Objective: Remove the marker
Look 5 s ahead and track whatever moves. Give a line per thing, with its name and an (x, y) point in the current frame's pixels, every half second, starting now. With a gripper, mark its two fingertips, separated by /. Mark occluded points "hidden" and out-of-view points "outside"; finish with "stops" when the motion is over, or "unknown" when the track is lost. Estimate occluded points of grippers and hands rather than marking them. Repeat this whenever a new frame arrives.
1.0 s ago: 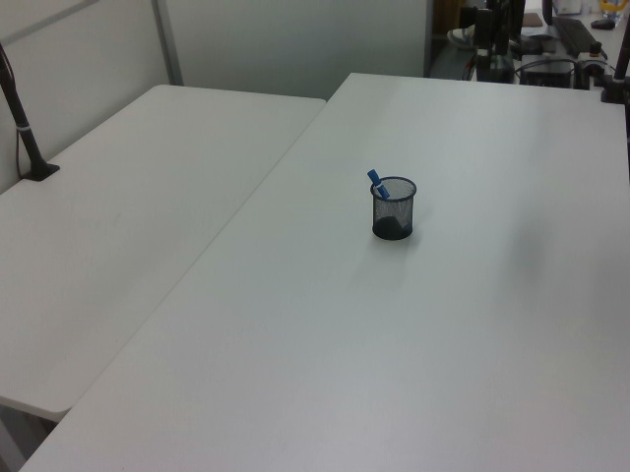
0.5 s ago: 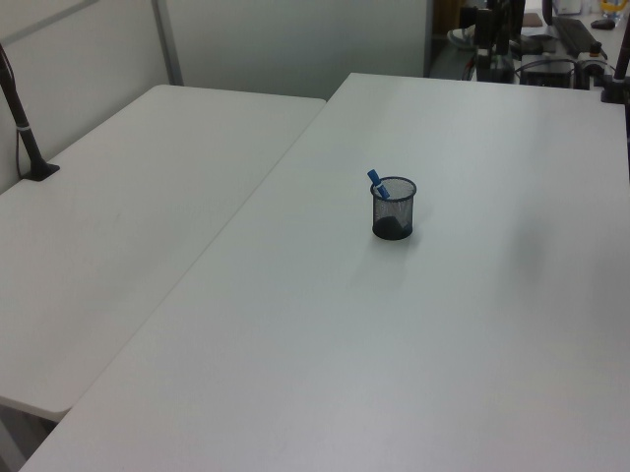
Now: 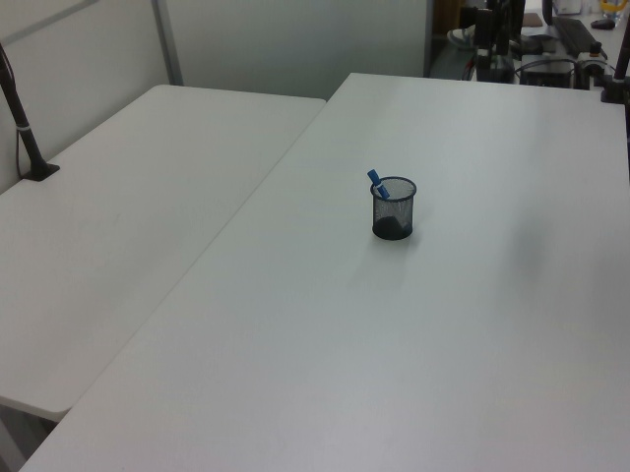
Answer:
blue and white marker: (389, 200) (389, 200) (389, 200) (389, 200) (389, 200) (389, 200) (389, 200) (390, 199) (390, 196) (385, 179) (414, 142)
gripper: (502, 55)/(485, 68) (499, 59)/(483, 73) (489, 63)/(474, 77) (433, 103)/(418, 119) (405, 144)/(396, 159) (386, 166)/(377, 183) (382, 166)/(375, 180) (373, 175)/(367, 185) (370, 176)/(367, 182) (365, 156)/(362, 160) (393, 118)/(390, 121)

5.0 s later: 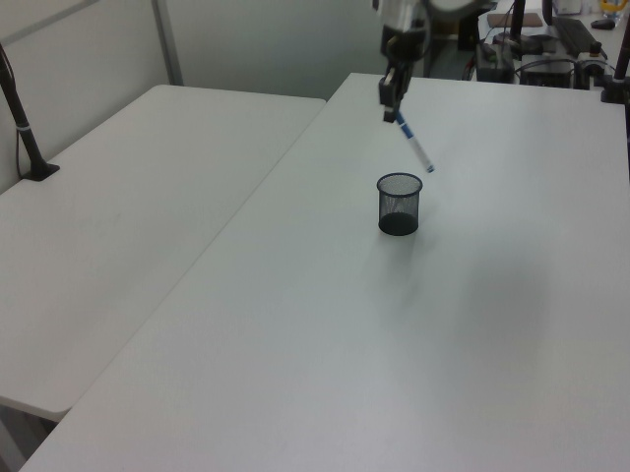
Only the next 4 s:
blue and white marker: (413, 142) (472, 144) (504, 203) (492, 259) (474, 276) (474, 277) (474, 275) stops
gripper: (393, 118)/(390, 121) (444, 124)/(443, 127) (470, 206)/(471, 210) (457, 254)/(457, 260) (439, 267)/(437, 275) (431, 251)/(422, 275) (431, 145)/(416, 171) (471, 56)/(449, 73) (465, 61)/(443, 77)

